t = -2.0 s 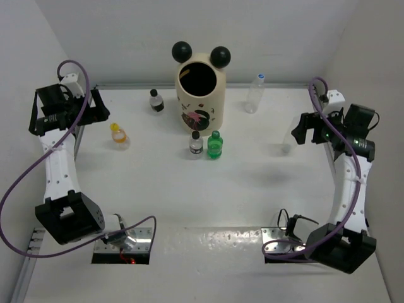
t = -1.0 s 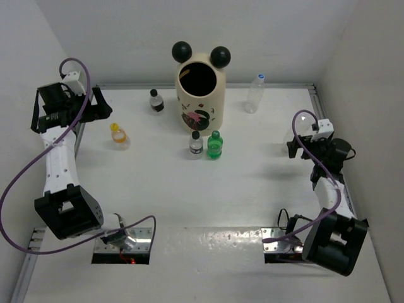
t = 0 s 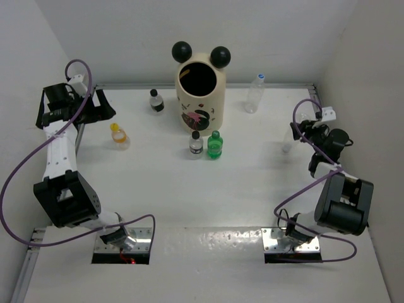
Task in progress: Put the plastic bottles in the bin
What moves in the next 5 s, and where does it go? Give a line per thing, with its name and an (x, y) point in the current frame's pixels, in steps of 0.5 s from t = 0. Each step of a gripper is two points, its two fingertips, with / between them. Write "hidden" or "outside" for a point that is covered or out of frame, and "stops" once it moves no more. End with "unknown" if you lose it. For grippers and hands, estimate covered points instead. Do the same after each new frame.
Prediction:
clear plastic bottle: (294, 133) (274, 110) (230, 77) (200, 77) (194, 70) hidden hidden hidden hidden hidden hidden
small bottle with yellow cap: (120, 137) (120, 137) (120, 137) (120, 137) (120, 137) (120, 137) (120, 137) (120, 137) (120, 137) (127, 126) (159, 71)
robot's left gripper: (95, 116)/(115, 112) (96, 114)/(115, 111) (97, 111)/(116, 109) (97, 111)/(117, 109) (100, 117)/(119, 115) (98, 117)/(117, 115) (105, 140)/(123, 138) (107, 141)/(124, 139) (111, 131)/(125, 130) (116, 122)/(126, 123) (150, 57)/(161, 66)
robot's right gripper: (292, 123)/(303, 120) (288, 99)/(300, 93) (230, 73)/(238, 57) (190, 81)/(197, 67) (188, 69)/(195, 54) (188, 81)/(202, 59) (230, 71)/(252, 52) (233, 82)/(253, 66) (229, 87)/(248, 70) (228, 87)/(248, 71) (242, 84)/(265, 73)

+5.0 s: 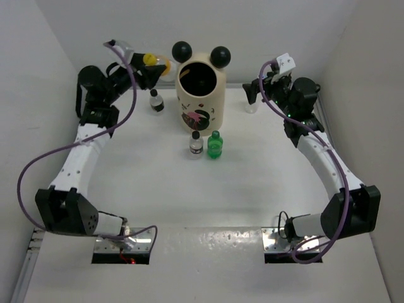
small bottle with yellow cap: (162, 66) (191, 75) hidden hidden hidden hidden hidden hidden hidden hidden hidden
clear bottle with blue cap: (255, 94) (255, 94) (255, 94) (255, 94) (255, 94) (255, 94) (255, 87) (246, 67) (207, 78) (201, 72) (203, 84)
robot's left gripper: (155, 56)/(165, 65) (190, 64)/(200, 71) (185, 48)/(203, 61) (141, 31)/(164, 42) (144, 45)/(165, 52) (146, 46)/(166, 52) (147, 49)/(167, 55) (142, 61)/(163, 68) (137, 71)/(159, 78) (134, 82)/(155, 88) (127, 95)/(147, 99)
robot's right gripper: (244, 84)/(266, 73) (250, 89)/(273, 81) (260, 86)/(284, 81) (258, 91)/(276, 87) (250, 84)/(267, 78) (249, 87)/(260, 83) (251, 89)/(259, 86) (238, 61)/(247, 51) (200, 76)/(206, 65) (191, 69)/(198, 57) (186, 74)/(200, 53)

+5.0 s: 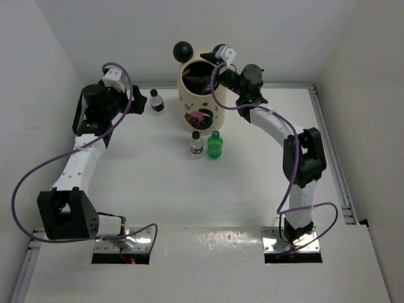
small bottle with black cap: (157, 102) (157, 102) (157, 102) (158, 100) (145, 77) (179, 78) (198, 74) (196, 83) stops
robot's left gripper: (126, 94)/(146, 98) (138, 104)/(156, 109) (145, 99)/(160, 103) (154, 99)/(162, 103) (143, 79)/(153, 84) (173, 76)/(183, 83) (196, 66)/(206, 72) (194, 64)/(212, 74) (166, 42)/(189, 57) (152, 74)/(174, 83) (147, 75)/(169, 83)
robot's right gripper: (186, 76)/(199, 55) (218, 48)/(241, 21) (226, 63)/(247, 47) (223, 71)/(243, 56) (230, 107)/(248, 95) (234, 120)/(252, 109) (235, 120)/(254, 109) (230, 124)/(246, 112) (220, 137)/(234, 122) (213, 143)/(226, 127) (208, 138)/(217, 125)

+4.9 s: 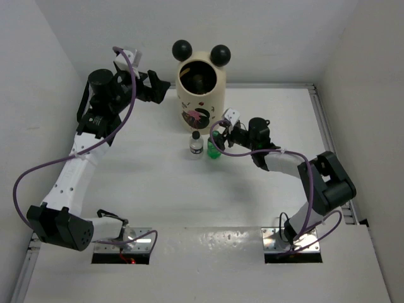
green plastic bottle: (215, 145) (216, 143) (207, 114) (196, 83) (196, 75) (199, 73) stops
robot's left gripper: (147, 74)/(169, 82) (146, 77)/(167, 84) (148, 80)/(168, 86) (148, 79)/(169, 86) (150, 81)/(170, 88) (150, 82)/(170, 88) (149, 82)/(169, 88) (150, 83)/(170, 89) (147, 87)/(168, 94) (149, 88)/(169, 95) (149, 92)/(169, 98)
robot's right gripper: (208, 139)/(218, 124) (210, 134)/(214, 129) (206, 108)/(209, 100) (190, 81)/(193, 73) (188, 82)/(191, 75) (191, 82)/(193, 75) (190, 81)/(196, 64) (197, 65)/(203, 53) (205, 120)/(212, 104) (196, 142)/(202, 128) (192, 145)/(196, 135)

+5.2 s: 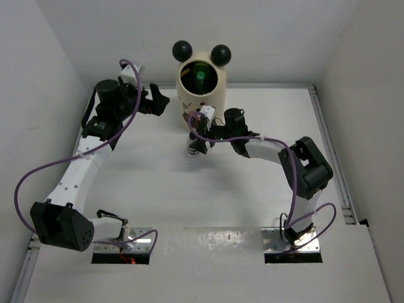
green plastic bottle: (201, 74) (201, 74) (201, 74) (201, 74) (201, 74) hidden hidden hidden (208, 73) stops
small bottle with black cap: (193, 146) (193, 146) (193, 145) (193, 122) (192, 87) (191, 71) (195, 70) (197, 71) (193, 76) stops
robot's right gripper: (189, 146)/(195, 131) (186, 140)/(190, 130) (186, 141)/(191, 129) (188, 134)/(190, 128) (198, 55)/(203, 46) (188, 68)/(192, 61) (195, 70)/(199, 63) (191, 74)/(194, 67) (190, 81)/(193, 75) (189, 88)/(191, 82) (186, 89)/(194, 70)

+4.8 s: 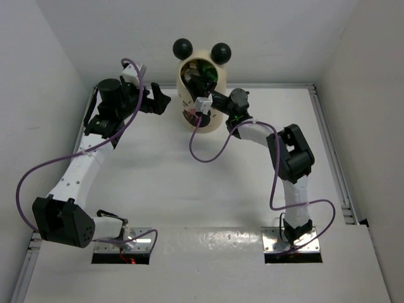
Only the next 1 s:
robot's left gripper: (150, 91)/(170, 98) (150, 91)/(170, 98) (139, 101)/(161, 106)
robot's right gripper: (187, 85)/(190, 76) (193, 90)/(204, 67) (238, 85)/(260, 68)

